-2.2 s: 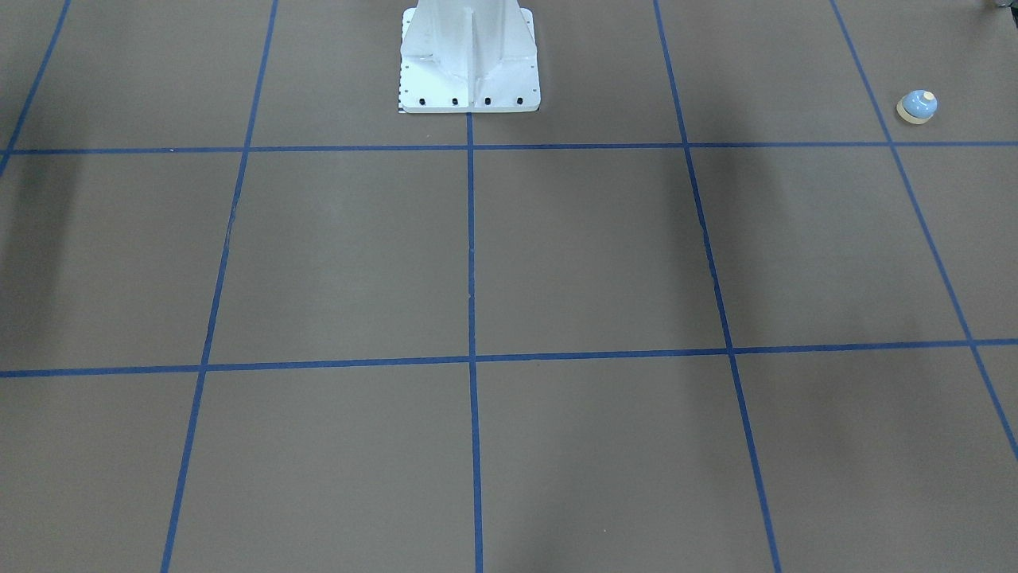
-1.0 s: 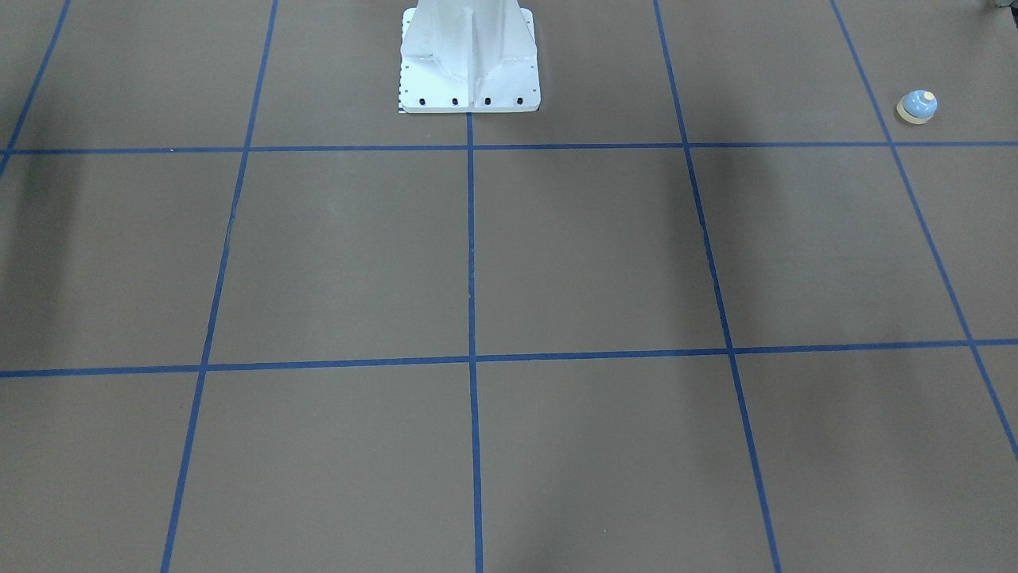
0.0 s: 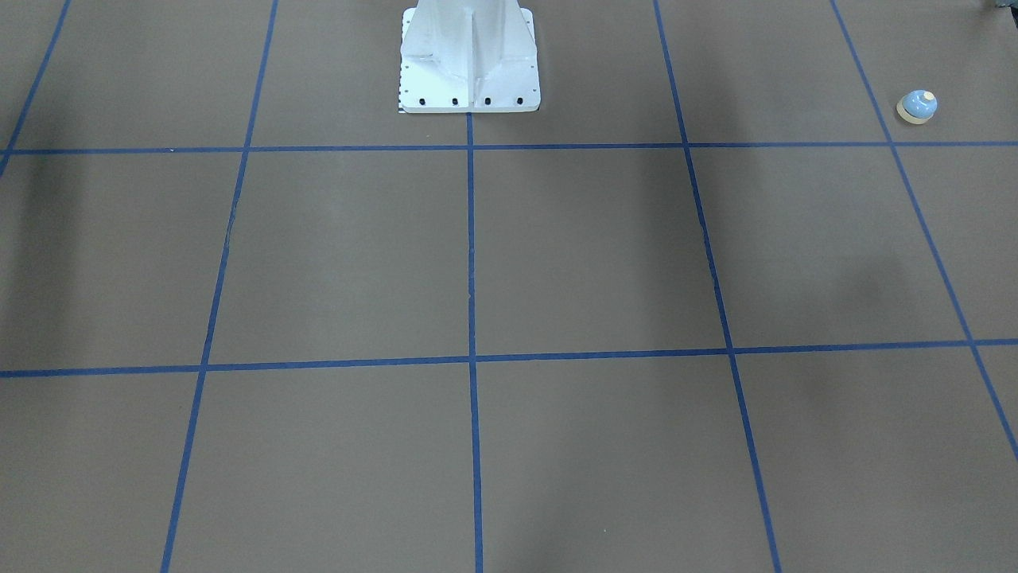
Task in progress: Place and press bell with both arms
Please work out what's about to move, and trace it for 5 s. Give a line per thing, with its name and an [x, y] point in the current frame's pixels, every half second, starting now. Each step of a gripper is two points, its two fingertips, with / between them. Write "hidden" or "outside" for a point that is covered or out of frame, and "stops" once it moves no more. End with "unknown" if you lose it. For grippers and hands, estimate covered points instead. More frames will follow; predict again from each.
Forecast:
robot's left gripper: outside outside/[1014, 148] [954, 101]/[952, 151] [939, 82]/[954, 130] [920, 93]/[945, 134] [904, 105]/[936, 140] [908, 102]/[945, 131] [910, 104]/[949, 130] [910, 102]/[950, 127] [897, 98]/[934, 124] [900, 94]/[934, 116]

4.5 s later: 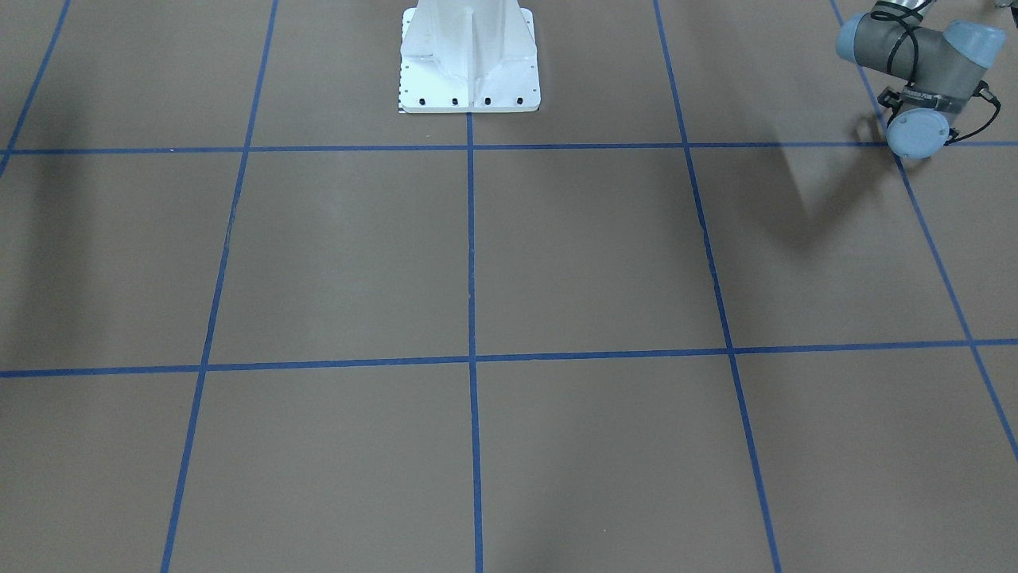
small blue bell: hidden hidden hidden hidden hidden hidden hidden hidden [921, 371] [775, 358] [628, 344]
robot's left gripper: [897, 98]/[934, 124] [900, 94]/[934, 116] [913, 86]/[939, 103] [944, 68]/[968, 88] [995, 84]/[1013, 111] outside outside [987, 305]/[974, 334] [940, 365]/[914, 386] [822, 386]/[783, 391] [648, 360]/[605, 348]

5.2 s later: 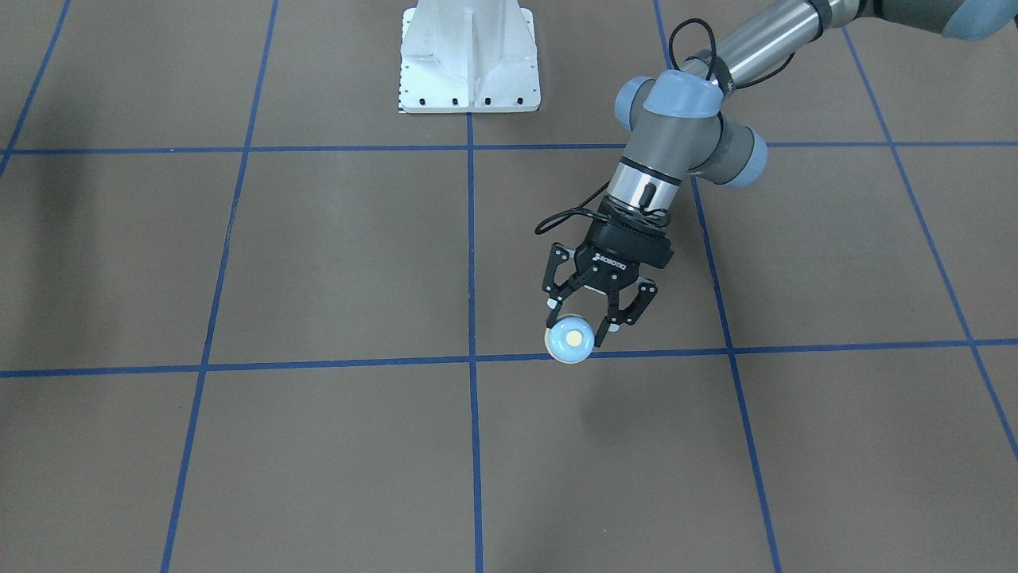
small blue bell: [569, 339] [527, 334] [485, 329] [462, 327] [462, 329] [467, 329] stops
robot's left gripper: [595, 345]/[554, 329] [509, 333]/[473, 311] [490, 331]/[455, 309] [479, 335]/[445, 313] [479, 336]/[445, 315] [487, 337]/[454, 317] [494, 339]/[452, 315] [494, 333]/[441, 305] [524, 350]/[465, 325] [647, 363]/[584, 343] [817, 356]/[754, 334]
robot's right gripper: outside outside outside outside outside outside outside outside outside [59, 284]/outside [237, 293]/[165, 295]

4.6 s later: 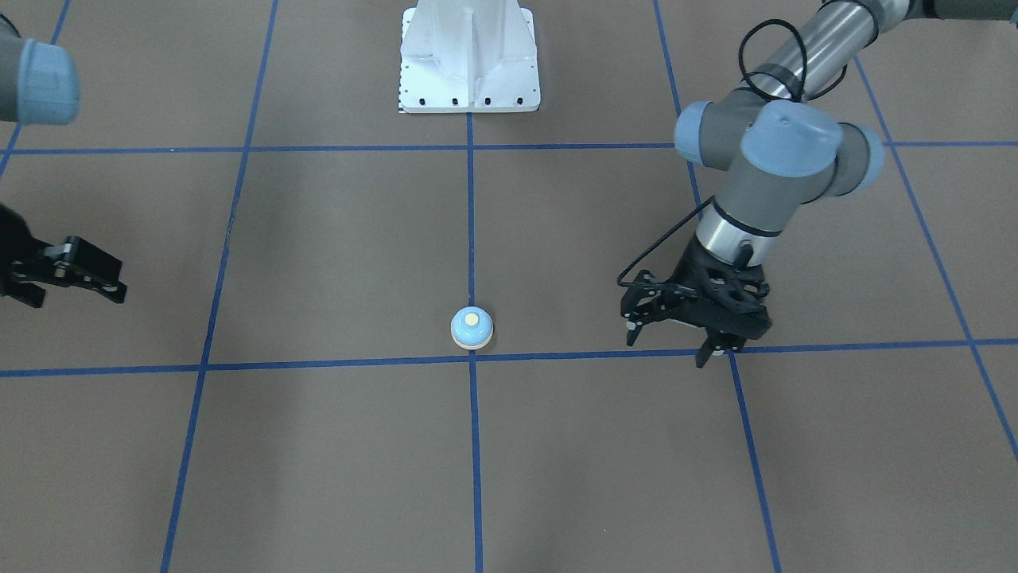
robot's left gripper: [690, 364]/[628, 343] [864, 351]/[799, 329] [985, 318]/[913, 300] outside/[987, 265] outside/[996, 256] outside/[997, 256] outside/[997, 256] outside/[997, 256] outside/[997, 256] outside/[998, 254] outside
robot's right gripper: [115, 295]/[40, 300] [270, 288]/[199, 289] [348, 271]/[281, 271] [440, 283]/[377, 278] [502, 299]/[444, 292] [476, 312]/[462, 310] [474, 317]/[474, 317] [475, 317]/[475, 317] [474, 324]/[474, 324] [483, 317]/[483, 317] [449, 277]/[417, 272]

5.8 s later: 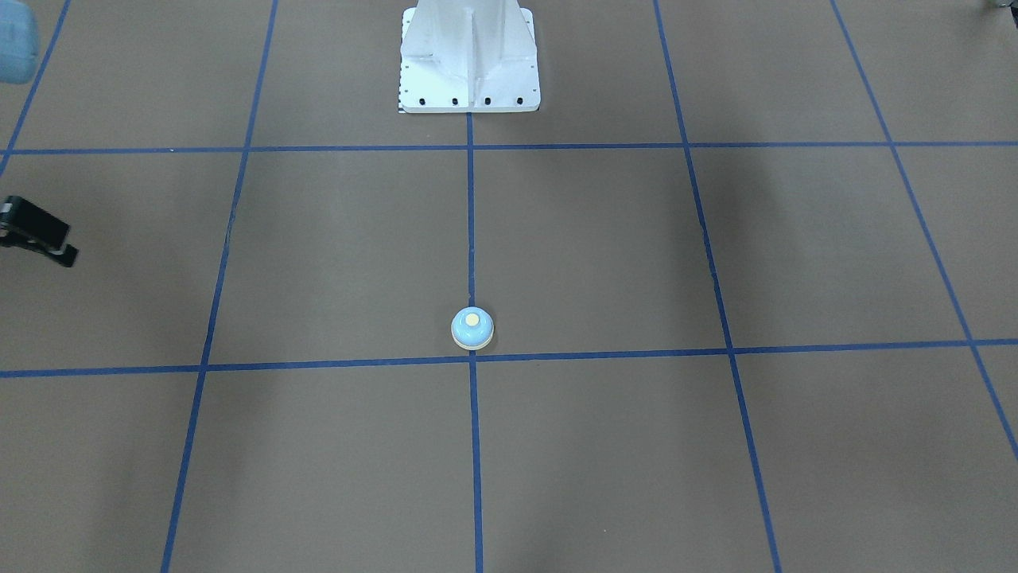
robot's right gripper: [72, 260]/outside outside outside outside outside outside stops

